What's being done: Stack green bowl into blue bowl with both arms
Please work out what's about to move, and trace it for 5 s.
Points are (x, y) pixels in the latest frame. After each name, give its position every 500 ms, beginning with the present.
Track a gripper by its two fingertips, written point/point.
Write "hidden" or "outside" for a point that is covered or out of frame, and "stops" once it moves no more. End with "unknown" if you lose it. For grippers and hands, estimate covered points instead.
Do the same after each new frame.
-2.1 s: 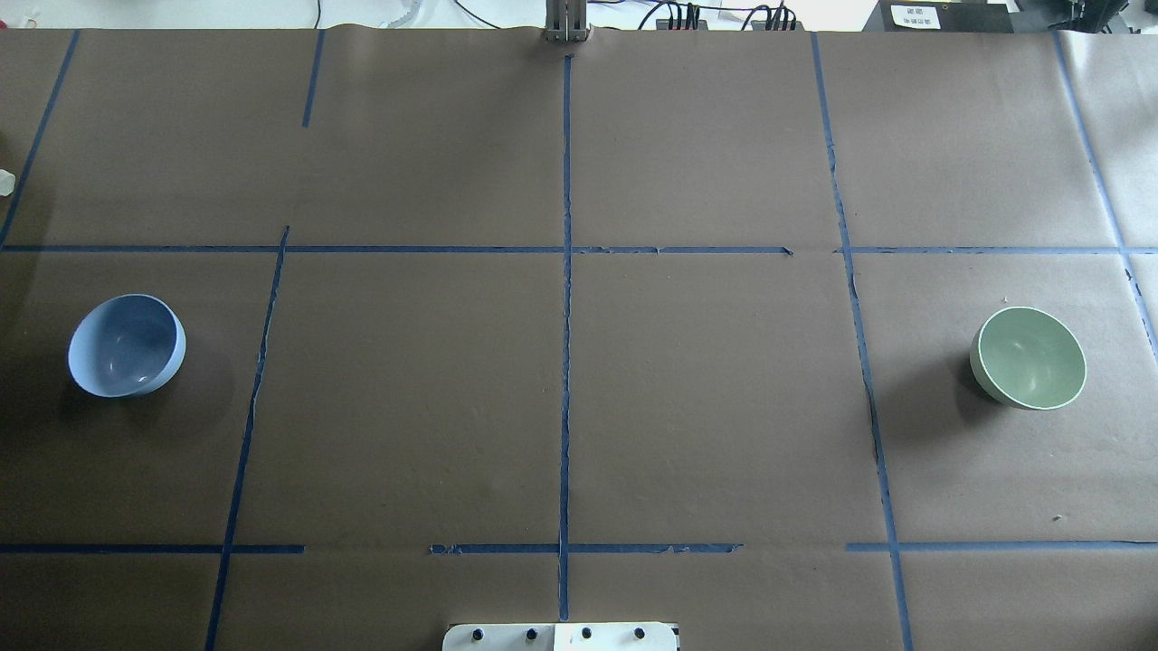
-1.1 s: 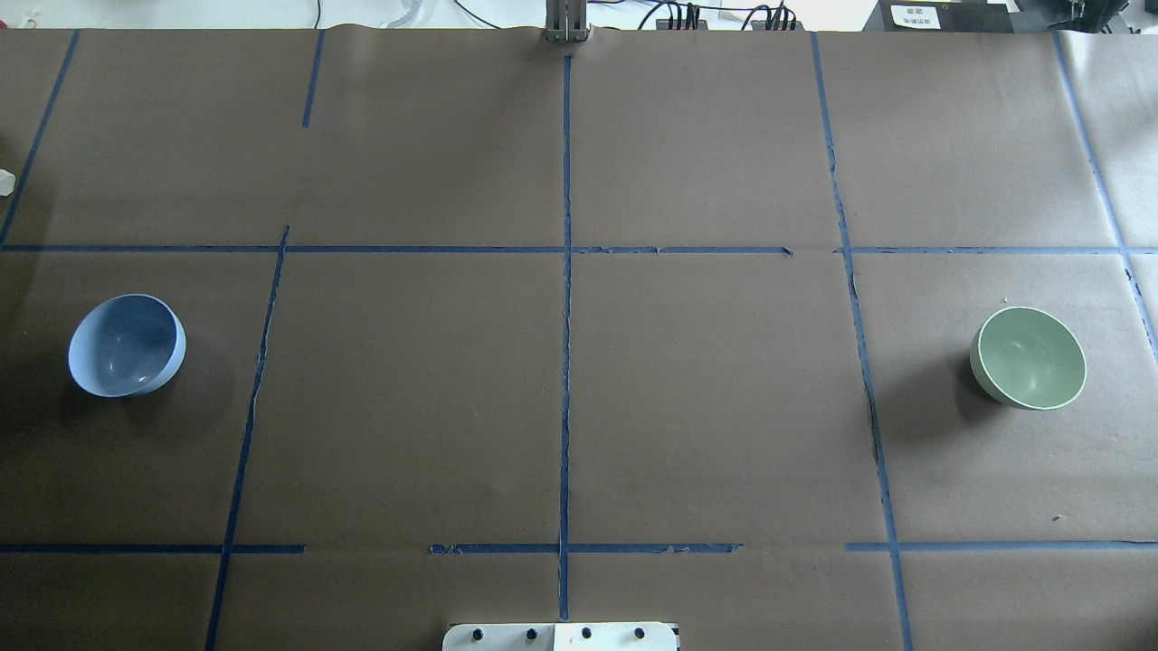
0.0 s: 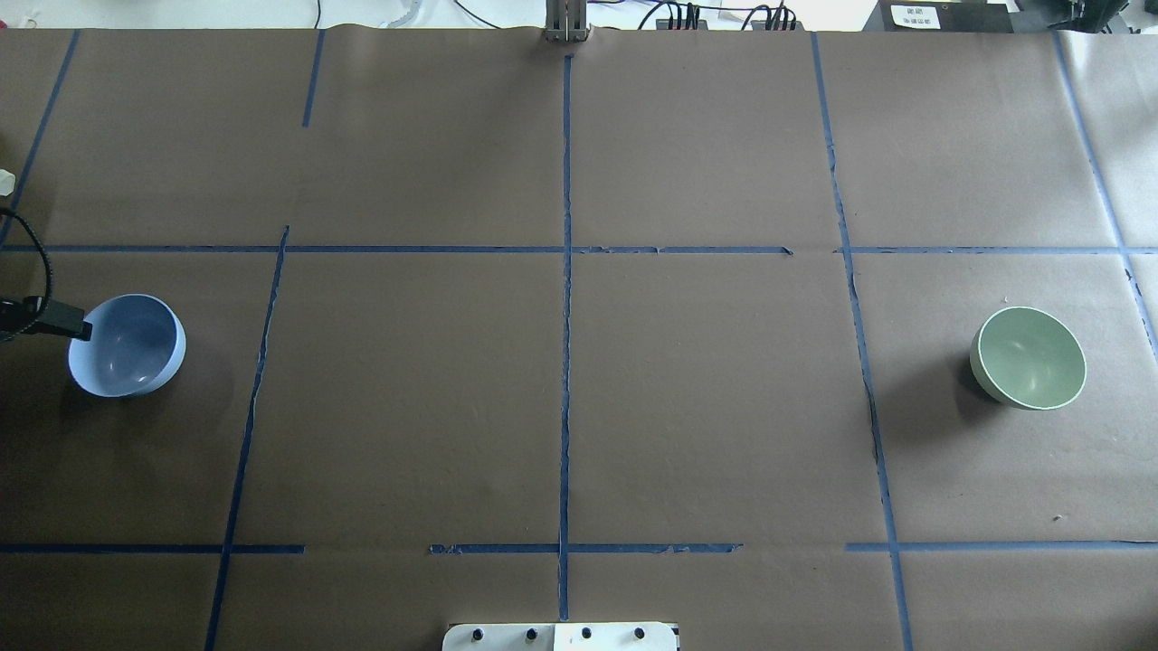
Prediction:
blue bowl: (127, 345) (143, 345) (158, 345) (256, 343) (435, 339) (569, 339) (575, 349) stops
robot's left gripper: (17, 333)/(88, 334) (58, 348)/(124, 347) (96, 354)/(107, 354) (207, 315)/(211, 314) (439, 319)/(442, 318) (523, 363)/(527, 363) (515, 364)/(535, 359) (349, 288)/(419, 288) (1, 214)/(73, 234) outside outside
robot's right gripper: outside outside outside outside outside outside outside outside outside outside (1091, 297)/(1154, 297)

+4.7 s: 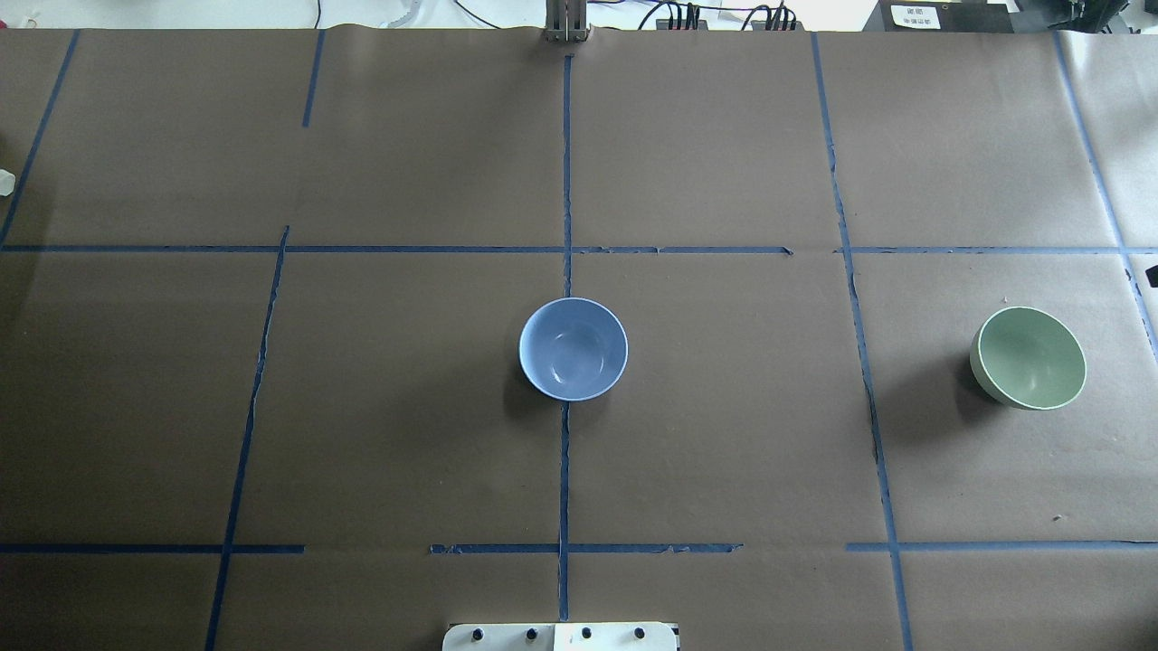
green bowl: (1028, 358) (1028, 358) (1028, 358) (1007, 346) (887, 304) (750, 274) (679, 305) (608, 335) (572, 351) stops
robot's right gripper: (1146, 281)/outside (1054, 313)/(1114, 313) (1029, 348)/(1077, 345) (1039, 349)/(1042, 349) (946, 301)/(949, 302) (759, 290)/(762, 291) (634, 347)/(637, 348) (612, 368)/(617, 370) (605, 347)/(639, 360) (672, 266)/(742, 283) (896, 198)/(969, 192)

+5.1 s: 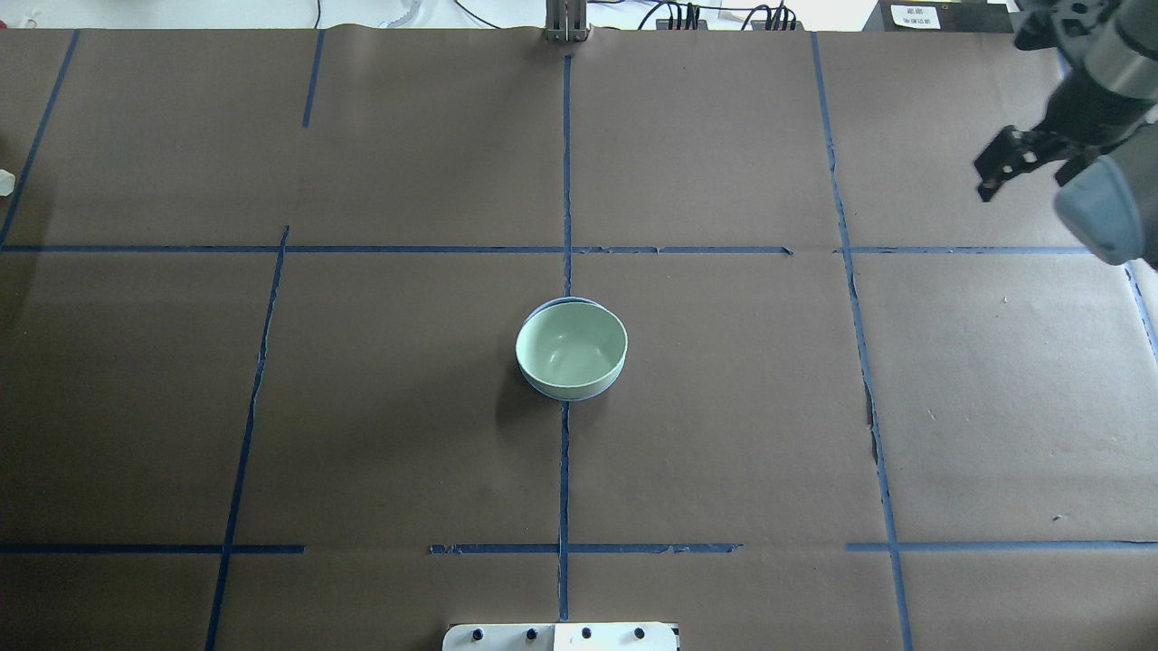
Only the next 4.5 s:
robot's right gripper: (973, 200)/(1045, 188) outside outside outside outside outside outside outside outside outside

